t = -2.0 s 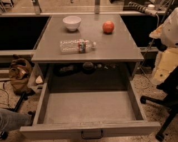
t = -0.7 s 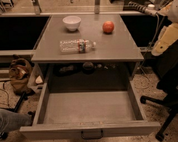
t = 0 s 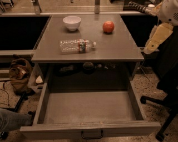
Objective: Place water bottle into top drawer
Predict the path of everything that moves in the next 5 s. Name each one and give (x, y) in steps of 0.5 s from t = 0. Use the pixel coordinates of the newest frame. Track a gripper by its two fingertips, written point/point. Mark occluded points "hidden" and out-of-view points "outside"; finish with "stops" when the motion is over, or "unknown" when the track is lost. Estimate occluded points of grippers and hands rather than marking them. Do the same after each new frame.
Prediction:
clear plastic water bottle: (77, 46) (77, 46) (77, 46) (77, 46) (77, 46) (77, 46) (77, 46) (78, 46) (78, 46) (79, 46) (81, 53)
robot gripper: (146, 52)/(150, 13) (126, 44)/(129, 6) (114, 44)/(116, 7) (105, 46)/(106, 14) (96, 49)/(97, 20) (88, 53)/(88, 27) (83, 54)/(81, 29) (81, 54)/(79, 32) (81, 53)/(79, 35) (81, 51)/(79, 39) (83, 58)/(81, 46)

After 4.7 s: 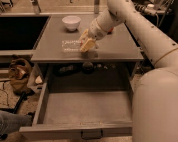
clear plastic water bottle: (80, 46) (82, 56) (85, 67) (86, 71) (80, 74) (80, 78) (76, 84) (73, 91) (73, 96) (74, 97) (74, 99)
robot gripper: (81, 51)/(79, 40) (84, 61)/(82, 50) (88, 72)/(85, 60) (89, 77)/(86, 64) (83, 80)/(81, 67) (82, 83)/(81, 71) (79, 90)/(79, 78) (76, 98)/(76, 86) (75, 102)/(76, 91) (76, 103)/(77, 92) (76, 105)/(77, 94)

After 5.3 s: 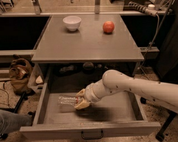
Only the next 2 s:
clear plastic water bottle: (73, 101) (72, 102) (72, 103) (72, 104) (73, 106)
robot gripper: (74, 107)/(76, 95) (74, 108)/(75, 96) (73, 108)/(75, 97) (74, 111)/(76, 94) (77, 120)/(78, 88)

